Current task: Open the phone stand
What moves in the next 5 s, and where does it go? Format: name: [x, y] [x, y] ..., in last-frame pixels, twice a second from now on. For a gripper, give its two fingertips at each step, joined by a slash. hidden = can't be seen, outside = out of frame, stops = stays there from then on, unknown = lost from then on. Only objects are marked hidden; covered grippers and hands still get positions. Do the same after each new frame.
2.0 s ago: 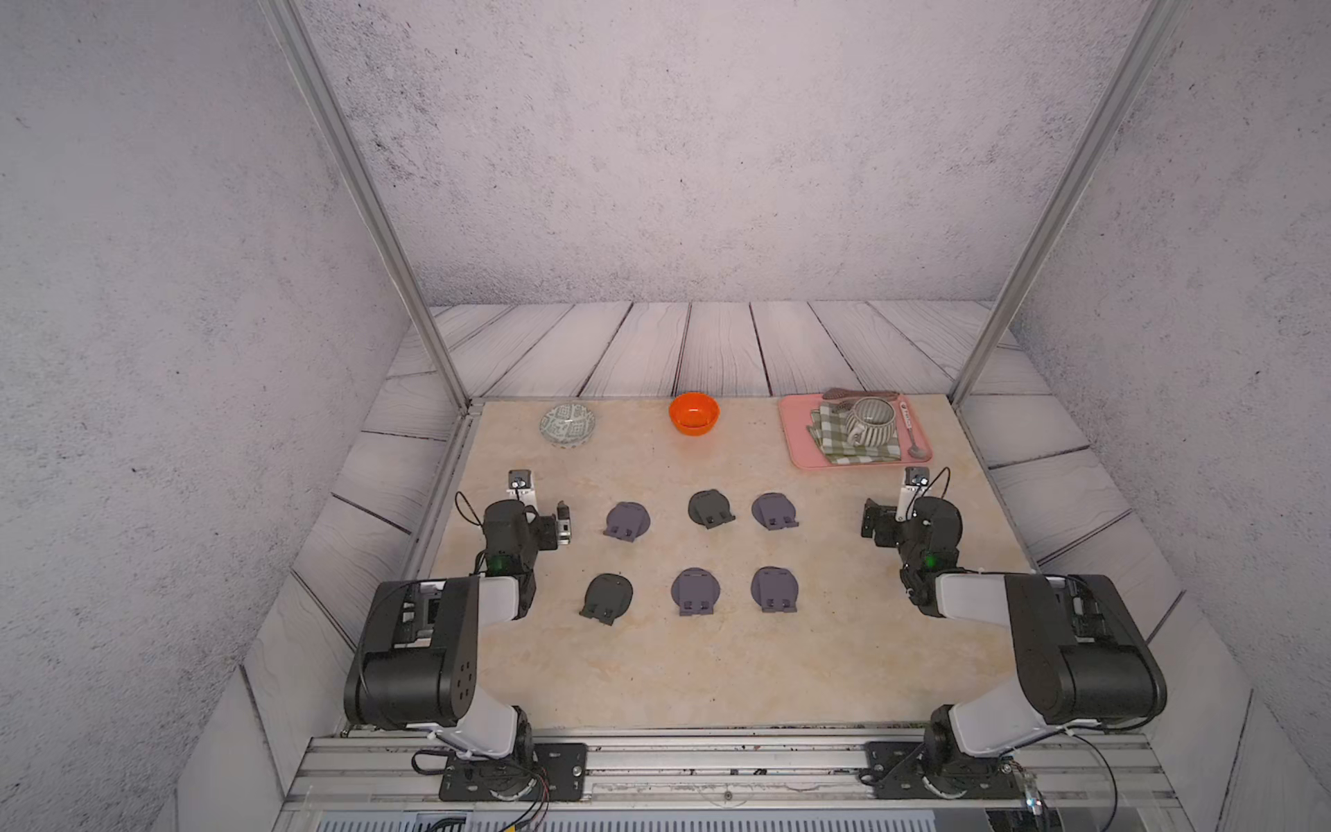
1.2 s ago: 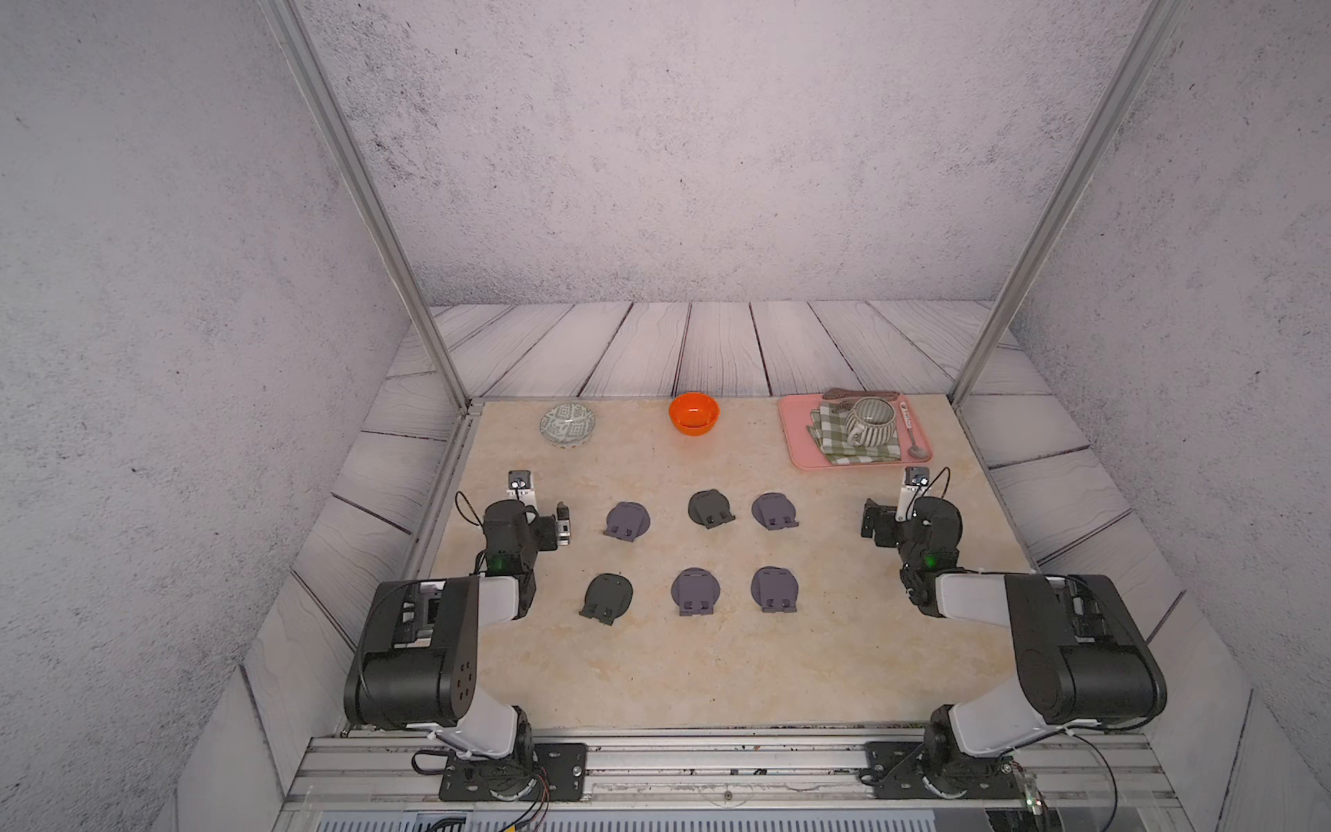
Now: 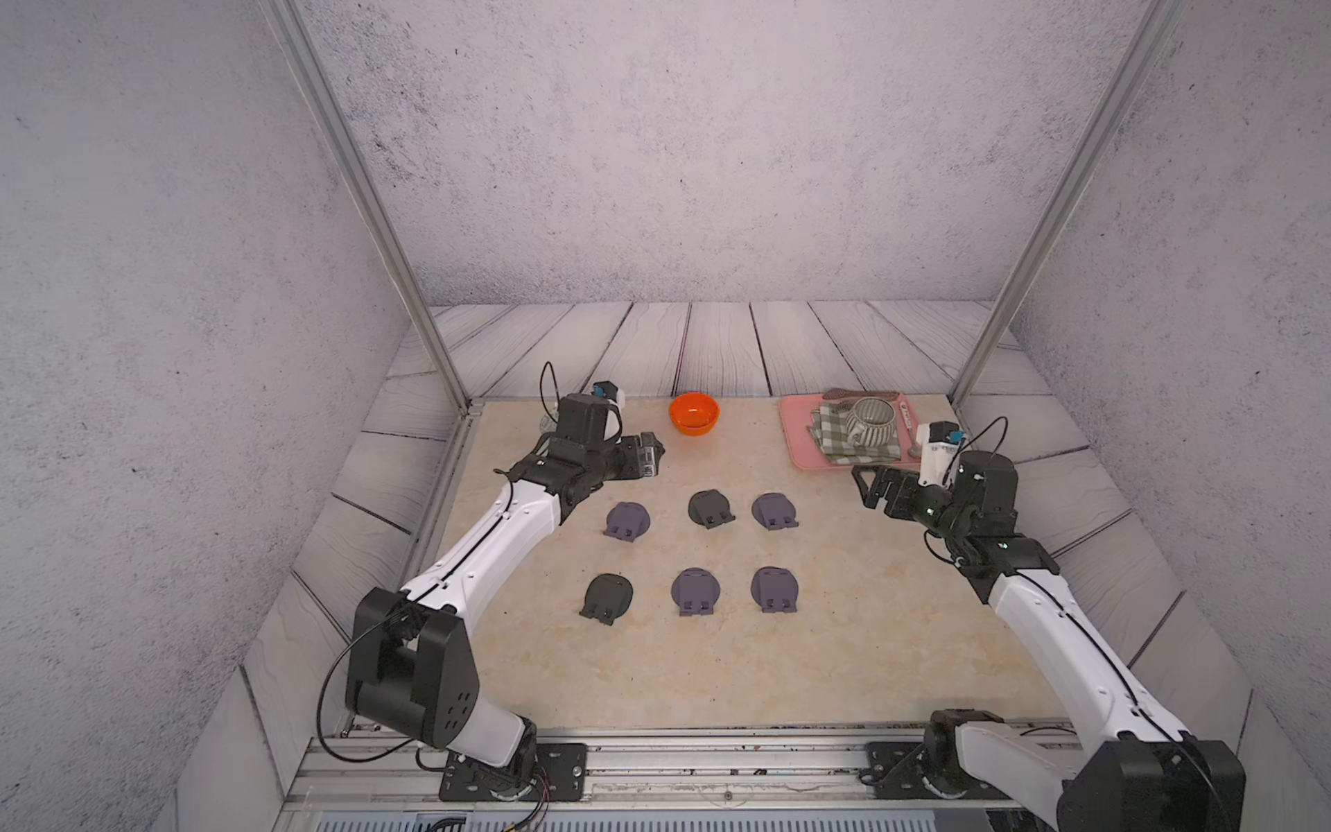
robot's left gripper: [621, 452]/[662, 449] [716, 480]/[745, 474] [747, 483]/[771, 476] [754, 493]/[778, 486] [758, 499]/[780, 491] [765, 499]/[783, 492] [775, 502]/[783, 498] [786, 497]/[787, 497] [775, 477]/[775, 477] [766, 475]/[766, 475] [755, 484]/[756, 484]
robot's right gripper: [856, 469]/[899, 477] [847, 508]/[885, 520] [839, 516]/[874, 528] [837, 518]/[871, 531] [836, 519]/[870, 532] [836, 520]/[869, 534] [835, 521]/[869, 535] [835, 522]/[868, 536] [836, 518]/[870, 532] [816, 514]/[842, 520] [795, 514]/[813, 516]

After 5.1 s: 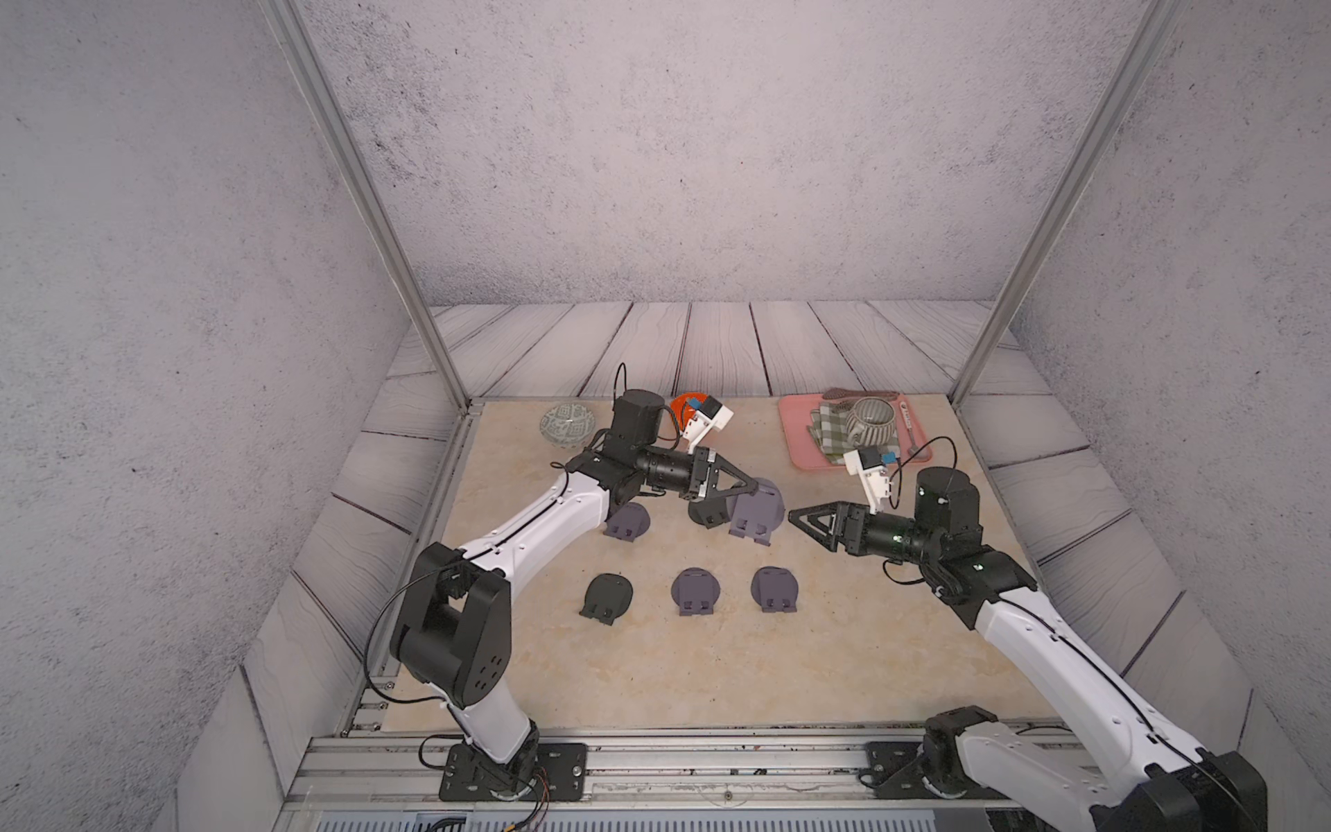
purple folding phone stand: [757, 510] [754, 508] [751, 506] [749, 503] [739, 496] [730, 489] [726, 478] [722, 468] [711, 491] [708, 520] [714, 520]
robot's left gripper: [755, 485]/[755, 485] [754, 483]/[754, 483] [752, 481]/[752, 481] [751, 480]/[751, 480] [748, 475]/[748, 475] [735, 461]/[735, 461] [726, 441]/[726, 441] [722, 433]/[722, 433] [710, 455]/[710, 455] [650, 402]/[650, 402] [666, 420]/[688, 422]
robot's right gripper: [791, 515]/[808, 517] [782, 516]/[796, 518] [771, 514]/[781, 515] [762, 509]/[768, 510] [758, 504]/[758, 504] [742, 497]/[742, 497] [736, 488]/[736, 488] [733, 489]/[733, 489] [726, 498]/[726, 498] [725, 545]/[725, 545] [732, 523]/[732, 523]

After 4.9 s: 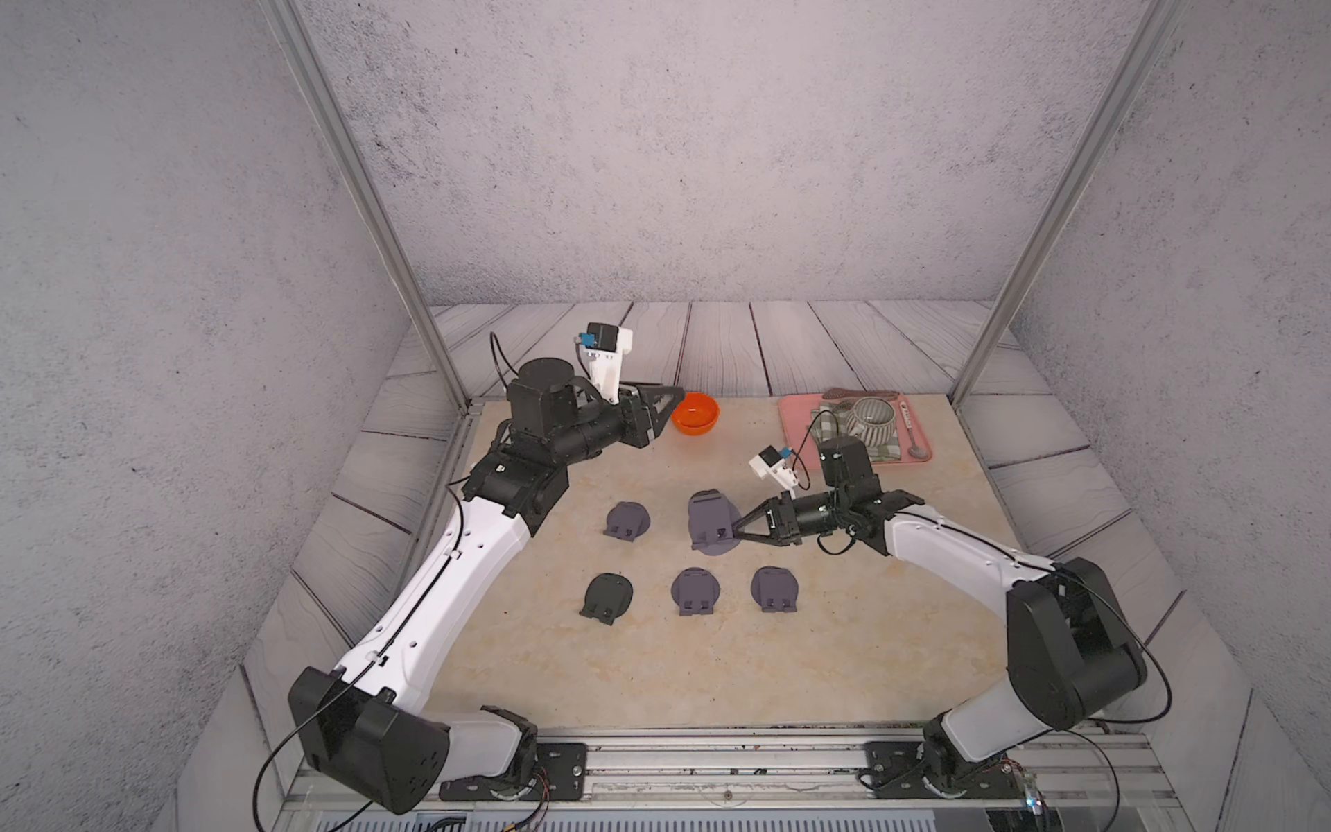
purple folding phone stand: [713, 522] [715, 512] [711, 508] [708, 506] [707, 504] [707, 495] [705, 488] [706, 484] [703, 488] [703, 465] [749, 471]
robot's left gripper: [663, 389]/[681, 392] [688, 466]/[703, 462] [708, 483]/[719, 481] [726, 496]/[726, 496] [723, 477]/[723, 477] [724, 466]/[724, 466] [722, 448]/[723, 449] [716, 425]/[717, 425] [716, 444]/[717, 444] [721, 430]/[721, 430] [769, 428]/[769, 428]
robot's right gripper: [730, 533]/[730, 533] [732, 518]/[732, 518] [728, 515]/[728, 515] [722, 513]/[722, 513] [720, 506]/[720, 506] [719, 505]/[719, 505] [718, 501]/[718, 501] [719, 507]/[719, 507] [715, 515]/[715, 515] [753, 496]/[757, 499] [808, 498]/[814, 502]

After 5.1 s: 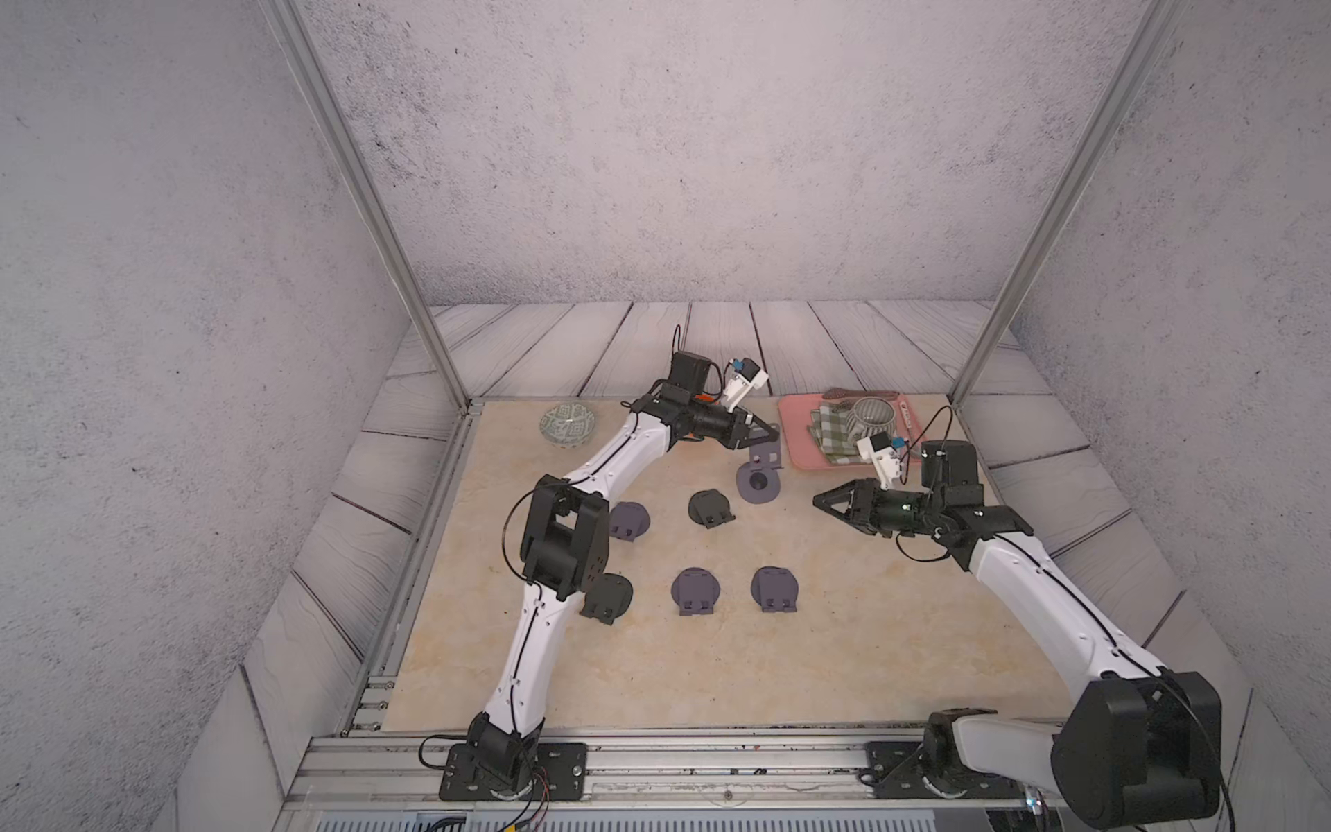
purple folding phone stand: [759, 472] [780, 510] stops
robot's left gripper: [778, 435]/[778, 435] [800, 472]/[800, 472] [790, 463]/[798, 467] [778, 464]/[788, 467] [784, 471]/[792, 472] [793, 465]/[801, 465] [758, 451]/[770, 449] [702, 457]/[720, 451] [693, 486]/[711, 479] [692, 496]/[709, 489] [698, 498]/[713, 491]
robot's right gripper: [814, 501]/[820, 505] [828, 509]/[835, 514] [826, 509]/[832, 514] [823, 527]/[830, 532] [820, 535]/[827, 541] [819, 537]/[825, 542] [819, 534]/[826, 539] [820, 515]/[827, 520] stops

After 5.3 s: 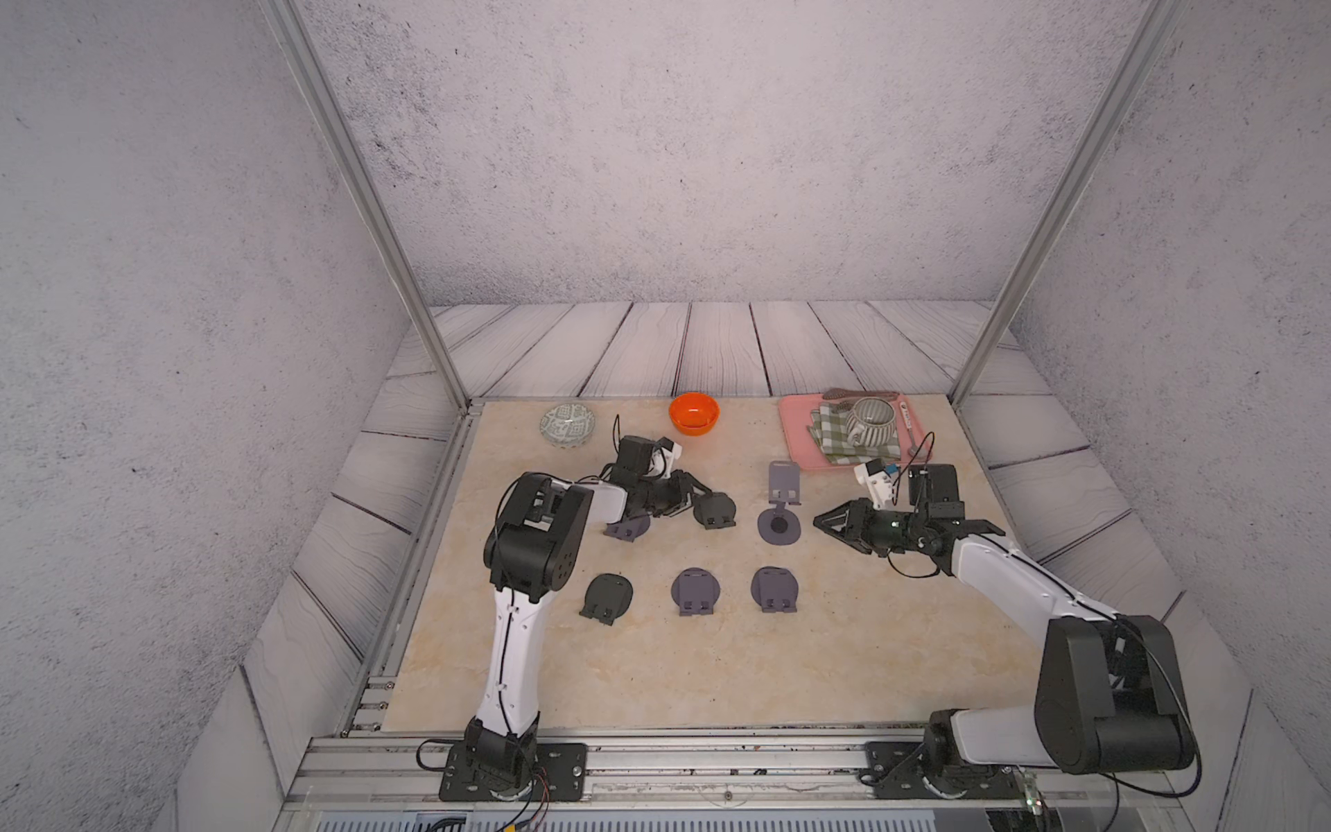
dark grey folding phone stand: [715, 510] [717, 507] [712, 488] [714, 481] [715, 485] [715, 490] [711, 486] [705, 474] [700, 459] [703, 477] [709, 506]
robot's left gripper: [704, 499]/[713, 494] [714, 494]/[715, 494] [709, 484]/[709, 484] [710, 445]/[710, 445] [709, 459]/[709, 459] [710, 464]/[710, 464] [707, 460]/[708, 460] [703, 457]/[703, 457] [695, 423]/[695, 423] [634, 318]/[634, 318] [668, 434]/[679, 431]
robot's right gripper: [815, 521]/[822, 526] [814, 522]/[821, 527] [816, 516]/[823, 521] [792, 505]/[800, 510] [747, 492]/[754, 493] [734, 493]/[741, 494] [726, 487]/[726, 487] [718, 492]/[718, 492] [714, 476]/[714, 476] [725, 584]/[725, 584] [727, 511]/[727, 511]

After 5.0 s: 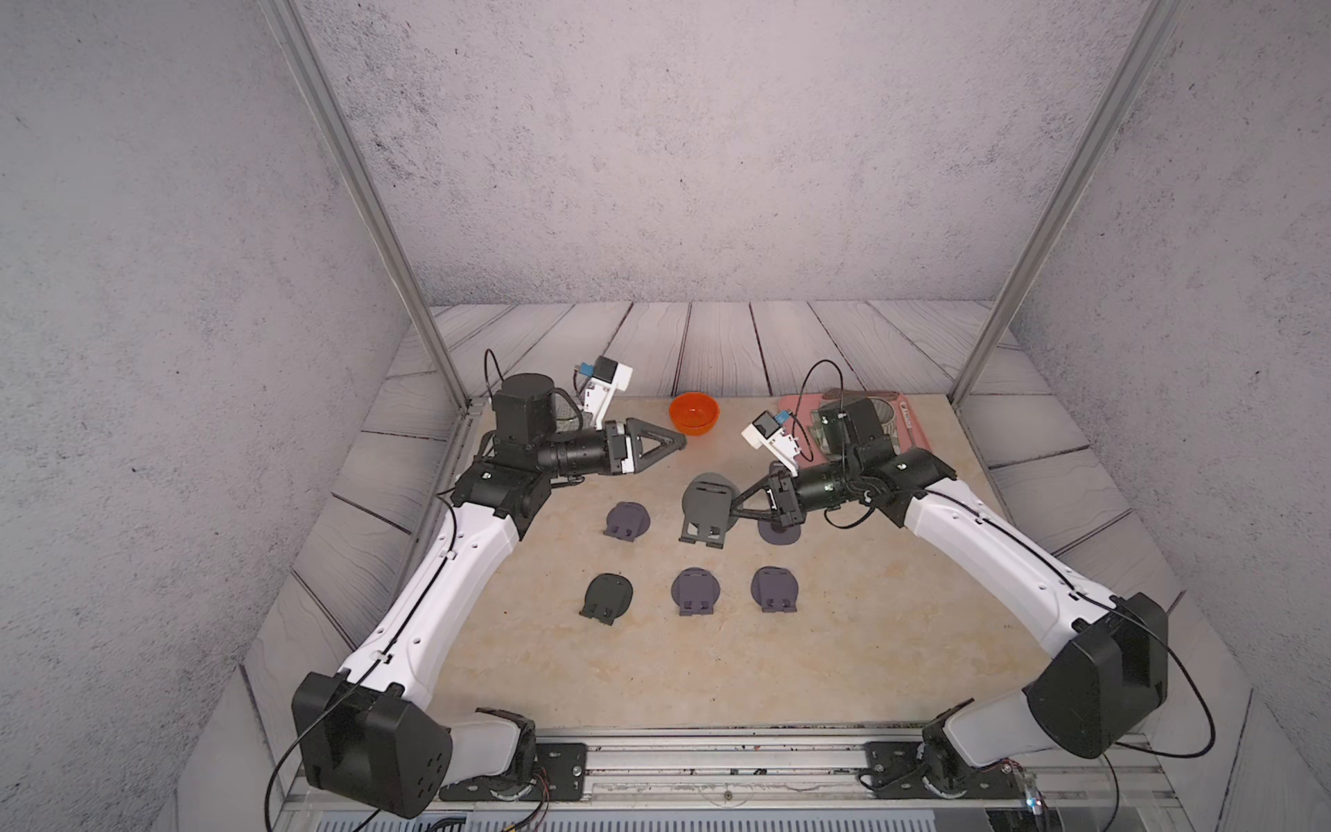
dark grey folding phone stand: [709, 508] [712, 515] [714, 523] [714, 527] [709, 523] [695, 495] [677, 488] [695, 494] [710, 501] [711, 507] [713, 514]
robot's left gripper: [672, 441]/[683, 439] [698, 489]/[710, 495] [707, 511]/[718, 517] [714, 508]/[720, 511] [724, 511]/[724, 511] [701, 463]/[701, 463] [660, 458]/[660, 457] [566, 373]/[566, 372] [682, 436]/[701, 437] [696, 477]/[711, 484] [709, 492]/[722, 500]
robot's right gripper: [728, 511]/[728, 511] [733, 526]/[733, 525] [733, 526]/[733, 526] [734, 526]/[734, 525] [733, 527]/[733, 527] [719, 500]/[719, 500] [694, 495]/[694, 495] [712, 522]/[713, 522] [731, 507]/[731, 507] stops

